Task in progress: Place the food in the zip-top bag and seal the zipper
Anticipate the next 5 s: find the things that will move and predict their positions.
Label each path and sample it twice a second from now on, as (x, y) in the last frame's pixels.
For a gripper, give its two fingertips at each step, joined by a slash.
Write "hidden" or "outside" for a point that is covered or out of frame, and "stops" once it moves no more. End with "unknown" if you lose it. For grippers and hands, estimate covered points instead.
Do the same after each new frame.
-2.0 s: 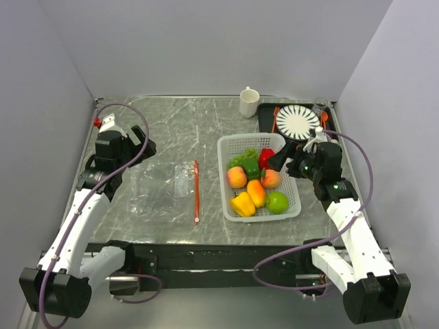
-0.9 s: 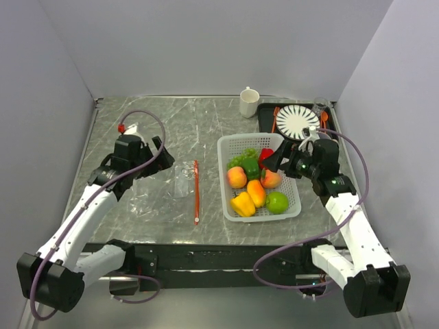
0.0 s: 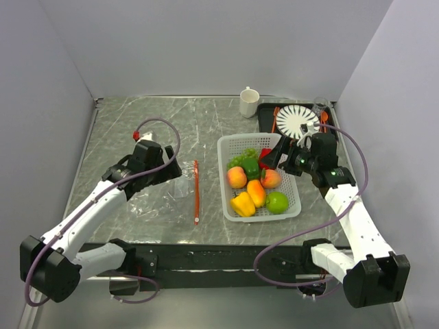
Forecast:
robot's left gripper: (157, 179)/(180, 171) (164, 184)/(187, 177) (180, 187)/(201, 184) (187, 192)/(203, 189) (191, 194)/(201, 193) (197, 194)/(197, 194) (193, 194)/(201, 192) (196, 196)/(196, 196) (195, 184)/(195, 184) (183, 201)/(197, 198) (188, 201)/(198, 200)
robot's right gripper: (261, 160)/(278, 165) (262, 161)/(278, 166) (262, 161)/(279, 167) (262, 162)/(280, 168) (263, 163)/(280, 169) (263, 164)/(281, 169) (262, 164)/(280, 169) (262, 163)/(279, 170) (251, 167)/(267, 172) (245, 168)/(261, 172) (245, 168)/(261, 173)

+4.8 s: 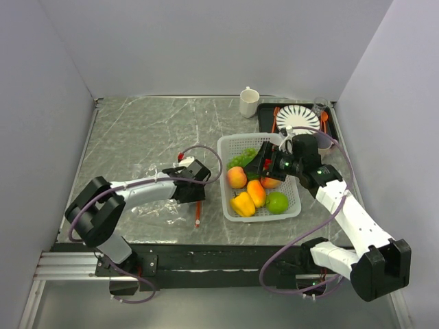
robot's left gripper: (186, 200)/(200, 198) (194, 201)/(194, 201) (193, 196)/(199, 195) (195, 196)/(203, 195) (199, 194)/(200, 194) (199, 193)/(199, 193) (197, 179)/(197, 179) (194, 183)/(196, 182) (193, 197)/(199, 196) (196, 201)/(203, 200) (195, 198)/(205, 197)
robot's right gripper: (245, 168)/(260, 173) (245, 168)/(261, 173) (245, 168)/(261, 173) (246, 169)/(263, 174) (247, 170)/(264, 175) (247, 171)/(264, 175) (233, 171)/(246, 174) (217, 176)/(226, 179) (233, 163)/(248, 168) (244, 164)/(260, 169) (245, 164)/(261, 169)

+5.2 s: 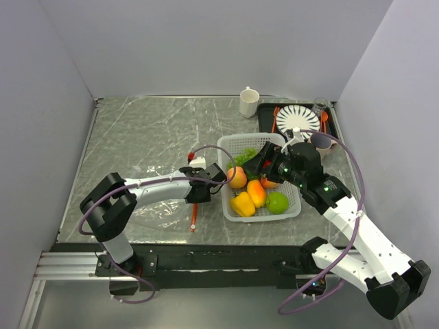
robot's left gripper: (191, 199)/(201, 198) (190, 202)/(197, 201) (194, 201)/(195, 201) (194, 184)/(195, 184) (192, 183)/(192, 183) (193, 182)/(193, 182) (179, 202)/(194, 199) (182, 209)/(196, 207) (188, 212)/(191, 211) (189, 208)/(189, 208) (184, 197)/(196, 194)
robot's right gripper: (244, 164)/(260, 169) (245, 164)/(261, 169) (245, 164)/(261, 169) (240, 166)/(254, 171) (216, 174)/(224, 177) (198, 175)/(203, 177) (217, 165)/(228, 170) (227, 160)/(240, 165) (228, 162)/(240, 167) (228, 167)/(240, 171) (219, 173)/(230, 177)

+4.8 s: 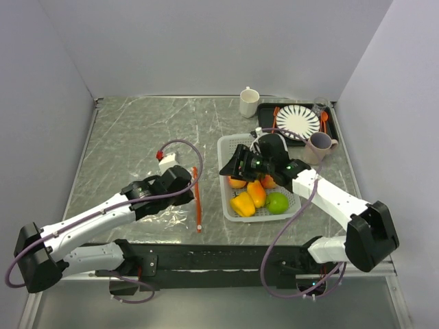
clear zip-top bag with orange zipper: (165, 203) (165, 203) (165, 203) (164, 203) (162, 203) (164, 198) (173, 196) (175, 211) stops
robot's left gripper: (191, 194)/(191, 194) (183, 192)/(202, 188) (185, 180)/(200, 176) (188, 179)/(198, 176) (192, 176)/(193, 176) (191, 168)/(192, 168) (195, 167)/(195, 167) (192, 172)/(194, 171) (189, 202)/(205, 199) (200, 209)/(215, 207) (203, 214)/(209, 213)
robot's right gripper: (220, 172)/(230, 176) (225, 169)/(238, 174) (233, 166)/(246, 171) (234, 167)/(248, 172) (235, 167)/(248, 172) (229, 172)/(237, 175) (211, 182)/(217, 183) (205, 178)/(212, 179) (245, 156)/(257, 162) (251, 158)/(264, 164) (252, 161)/(264, 166)

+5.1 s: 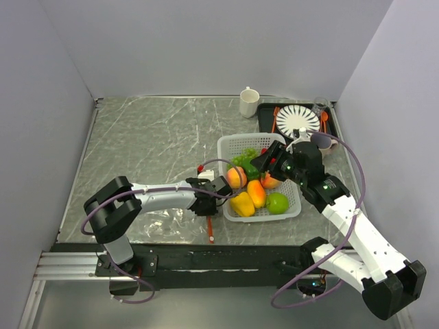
clear zip-top bag with orange zipper: (176, 213) (172, 210) (173, 201) stops
robot's left gripper: (205, 213)/(208, 213) (203, 210)/(204, 210) (201, 193)/(201, 193) stops
robot's right gripper: (252, 161)/(264, 166) (245, 166)/(255, 170) (215, 174)/(222, 176) (201, 176)/(206, 178) (201, 174)/(205, 176) (200, 176)/(205, 178) (200, 175)/(205, 176) (201, 172)/(206, 174) (201, 172)/(206, 174) (198, 178)/(204, 180) (198, 176)/(204, 177)

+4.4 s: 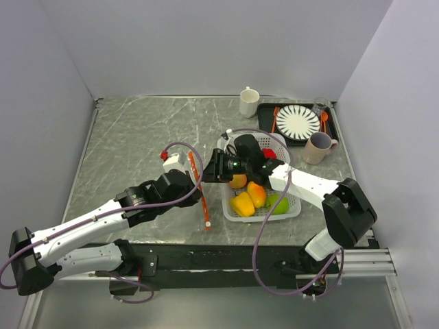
robot's left gripper: (201, 193)/(201, 193) (201, 193)/(201, 193) (200, 193)/(200, 193) (200, 193)/(200, 192) (200, 193)/(201, 193) (200, 193)/(201, 193) (192, 193)/(192, 193) (173, 189)/(173, 189) (190, 189)/(199, 186) (194, 187)/(207, 184) (194, 199)/(206, 197)
robot's right gripper: (198, 178)/(204, 180) (198, 176)/(204, 177) (199, 175)/(204, 176) (199, 175)/(204, 176) (199, 177)/(203, 178) (196, 182)/(200, 183) (205, 184)/(205, 184) (205, 186)/(205, 186) (200, 186)/(200, 186) stops

